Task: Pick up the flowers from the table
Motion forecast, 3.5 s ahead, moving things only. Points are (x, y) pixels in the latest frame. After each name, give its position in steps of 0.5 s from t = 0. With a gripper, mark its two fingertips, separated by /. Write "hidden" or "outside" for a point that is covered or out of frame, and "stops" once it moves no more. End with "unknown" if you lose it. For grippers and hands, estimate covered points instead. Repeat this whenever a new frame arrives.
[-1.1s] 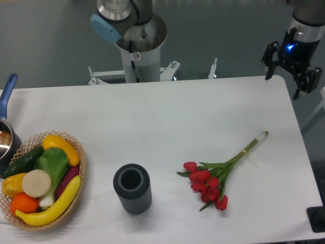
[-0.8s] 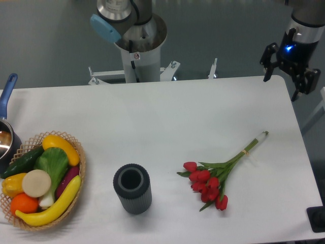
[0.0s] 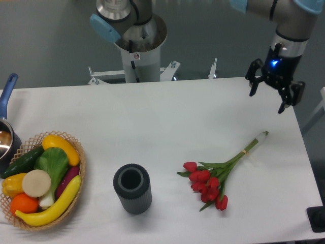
bunch of red tulips: (220, 174) (220, 174) (220, 174) (220, 174) (220, 174) (220, 174) (225, 179) (232, 187)
gripper: (281, 110)/(254, 95) (253, 140)/(229, 122) (249, 159)/(226, 142) (241, 167)/(220, 149) (242, 167)/(224, 152) (237, 166)/(229, 159) (241, 164)/(239, 163) (248, 166)/(246, 165)

